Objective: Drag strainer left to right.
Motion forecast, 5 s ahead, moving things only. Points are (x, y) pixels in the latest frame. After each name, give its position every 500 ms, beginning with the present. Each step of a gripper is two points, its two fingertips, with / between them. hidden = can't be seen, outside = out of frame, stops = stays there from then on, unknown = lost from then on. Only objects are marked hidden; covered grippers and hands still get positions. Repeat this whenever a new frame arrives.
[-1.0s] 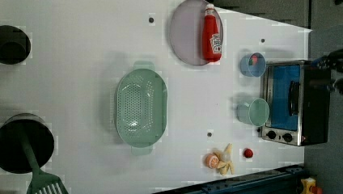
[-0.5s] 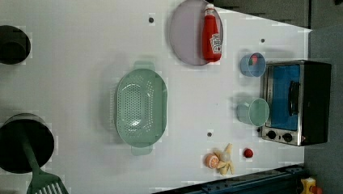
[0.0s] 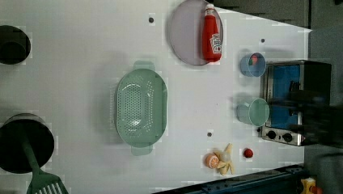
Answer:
green oval strainer: (141, 108) (141, 108) (141, 108) (142, 108) (146, 110) (152, 108) (162, 106) (183, 105) (202, 103) (219, 99) (227, 103)
black robot gripper: (269, 101)/(288, 128) (178, 108)/(198, 132) (164, 89)/(173, 118) (143, 88)/(148, 116) (144, 104)/(151, 128) (154, 97)/(158, 120) (170, 91)/(171, 115) (189, 90)/(190, 113) (207, 89)/(208, 111) (224, 87)/(223, 108) (230, 89)/(230, 110)

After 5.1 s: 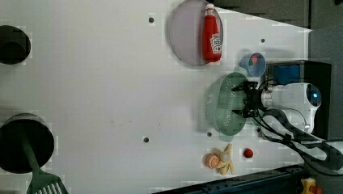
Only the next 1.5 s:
black robot gripper: (231, 89)/(232, 111) (243, 82)/(246, 105) (288, 79)/(296, 105) (314, 77)/(323, 106)

